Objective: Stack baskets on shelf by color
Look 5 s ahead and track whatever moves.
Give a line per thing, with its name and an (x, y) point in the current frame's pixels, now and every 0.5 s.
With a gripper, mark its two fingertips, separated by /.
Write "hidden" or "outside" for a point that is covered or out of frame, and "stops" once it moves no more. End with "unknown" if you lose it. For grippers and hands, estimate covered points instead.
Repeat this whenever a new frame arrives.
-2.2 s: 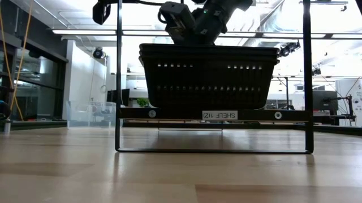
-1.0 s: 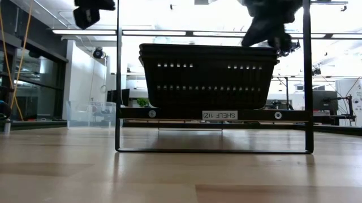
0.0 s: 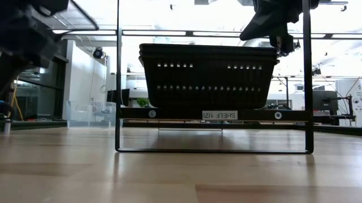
blue perforated basket: hidden hidden hidden (93, 45) (157, 2) (192, 11) (217, 26) (209, 50) hidden hidden hidden
robot's left gripper: outside outside outside (88, 38)/(88, 38) (147, 8)/(147, 8) (183, 12)/(183, 12) (177, 44)/(177, 44) (174, 57)/(174, 57) (168, 61)/(169, 61) (171, 61)/(174, 60) (173, 68)/(181, 63)
robot's right gripper: (240, 38)/(240, 38) (240, 38)/(240, 38) (240, 38)/(240, 38) (239, 38)/(239, 38) (239, 35)/(239, 35) (253, 35)/(253, 35) (260, 43)/(260, 43) stops

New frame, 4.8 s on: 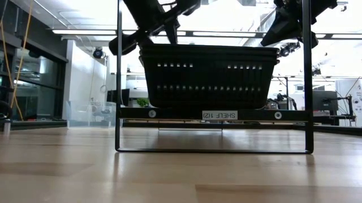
clear plastic basket: (92, 114) (92, 114) (92, 114) (92, 114) (92, 114) (92, 114) (92, 114) (92, 114) (92, 114) (92, 114) (111, 87)
robot's left gripper: (175, 68)/(181, 64) (171, 48)/(179, 43) outside outside outside outside (117, 44)/(118, 43) (97, 89)/(96, 89) (98, 104)/(94, 107) (94, 119)/(89, 123) (88, 120)/(88, 120)
robot's right gripper: (261, 44)/(261, 44) (263, 48)/(263, 48) (266, 92)/(266, 92) (248, 95)/(248, 95) (237, 92)/(237, 92) (241, 74)/(241, 74) stops

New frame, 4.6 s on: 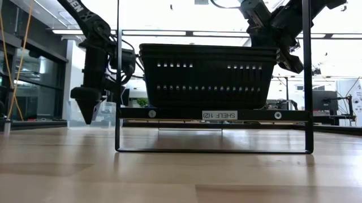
clear plastic basket: (92, 114) (116, 80) (140, 46) (164, 11) hidden hidden hidden hidden hidden hidden hidden
robot's left gripper: (94, 120)/(89, 124) (88, 116)/(88, 116) (104, 58)/(104, 58) (133, 14)/(133, 14) (143, 52)/(143, 52) (154, 71)/(154, 71) (154, 82)/(154, 82) (157, 83)/(156, 84) (167, 81)/(159, 84) (177, 77)/(165, 82) (176, 49)/(171, 52)
robot's right gripper: (241, 73)/(241, 73) (241, 73)/(241, 73) (238, 71)/(238, 71) (236, 52)/(236, 52) (245, 31)/(245, 31) (247, 34)/(247, 34) stops

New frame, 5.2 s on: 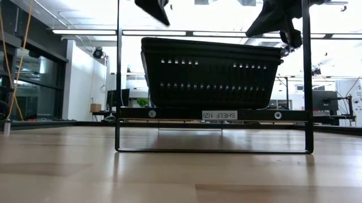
clear plastic basket: hidden hidden hidden hidden hidden hidden hidden hidden (239, 3) (210, 39) hidden
robot's left gripper: (169, 27)/(169, 27) (145, 4)/(145, 4) outside outside outside outside outside outside outside stops
robot's right gripper: (246, 34)/(246, 34) (247, 36)/(247, 36) outside (352, 12)/(342, 25) outside outside outside outside (246, 8)/(246, 8) (230, 49)/(230, 49) (228, 67)/(228, 67)

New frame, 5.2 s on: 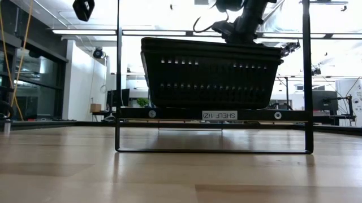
robot's right gripper: (229, 68)/(229, 68) (231, 69)/(231, 69) (228, 67)/(233, 70) (240, 48)/(247, 53) (256, 73)/(257, 74) (243, 93)/(243, 93) (241, 95)/(241, 95) (235, 87)/(235, 87) (240, 74)/(240, 74) (244, 64)/(244, 64) (244, 65)/(244, 65)

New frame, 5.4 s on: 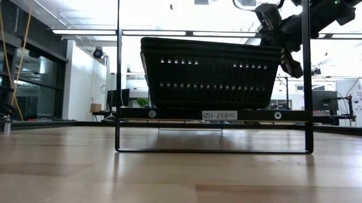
clear plastic basket: hidden hidden hidden hidden hidden (184, 10) (197, 34) (199, 53) (199, 53) hidden hidden
robot's left gripper: outside outside outside outside outside (186, 21)/(186, 21) (189, 52)/(189, 52) (177, 62)/(177, 62) (177, 63)/(177, 63) (180, 62)/(181, 61) (188, 44)/(190, 41)
robot's right gripper: (246, 68)/(246, 68) (246, 69)/(246, 69) (246, 69)/(246, 69) (247, 69)/(247, 69) (243, 37)/(243, 37) (253, 4)/(253, 4) (251, 16)/(251, 16) (246, 24)/(246, 24) stops

